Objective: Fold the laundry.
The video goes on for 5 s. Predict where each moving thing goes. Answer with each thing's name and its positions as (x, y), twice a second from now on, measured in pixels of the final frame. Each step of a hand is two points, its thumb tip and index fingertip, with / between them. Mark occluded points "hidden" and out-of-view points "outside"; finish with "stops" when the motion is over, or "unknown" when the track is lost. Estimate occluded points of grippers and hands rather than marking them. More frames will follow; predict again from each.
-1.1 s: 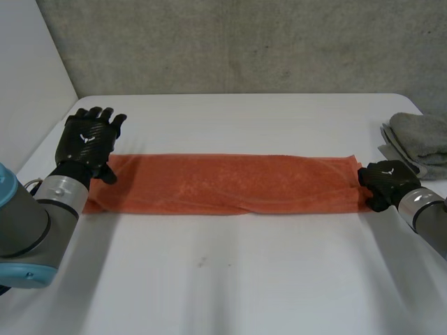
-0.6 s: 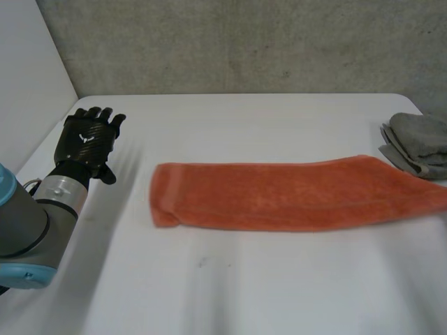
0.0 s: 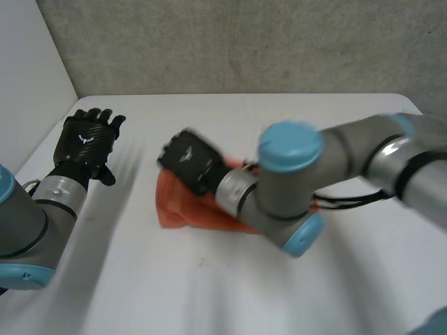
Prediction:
orange towel: (237, 196) (240, 197) (243, 195) (219, 197) (206, 198) (205, 199) (205, 200) (205, 200) (204, 196) (235, 191) (295, 176)
left robot hand: (110, 181)/(122, 118) (180, 195)/(202, 135) (175, 190)/(196, 130) (147, 174)/(160, 111) (165, 192)/(171, 133) (178, 196)/(191, 137) (183, 179)/(206, 116) (198, 166)/(227, 98) (204, 162)/(236, 92) (202, 164)/(234, 94) (201, 168)/(232, 100)
right robot hand: (190, 188)/(161, 162) (282, 223)/(261, 176) (320, 204)/(308, 174) (240, 210)/(215, 166) (214, 215)/(193, 164) (236, 209)/(221, 158) (238, 216)/(219, 163) (229, 233)/(207, 180) (223, 228)/(202, 183) (252, 206)/(236, 173) outside

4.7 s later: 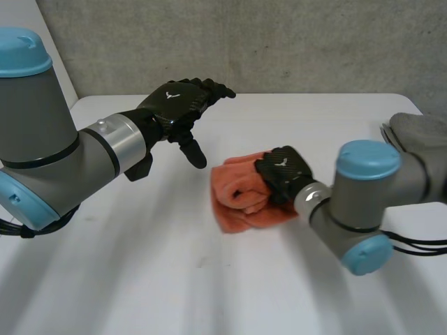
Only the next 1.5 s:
orange towel: (256, 190) (322, 167) (388, 145) (427, 131)
left robot hand: (201, 165)/(233, 95) (201, 171)/(231, 103) (200, 177)/(230, 110) (200, 180)/(229, 115)

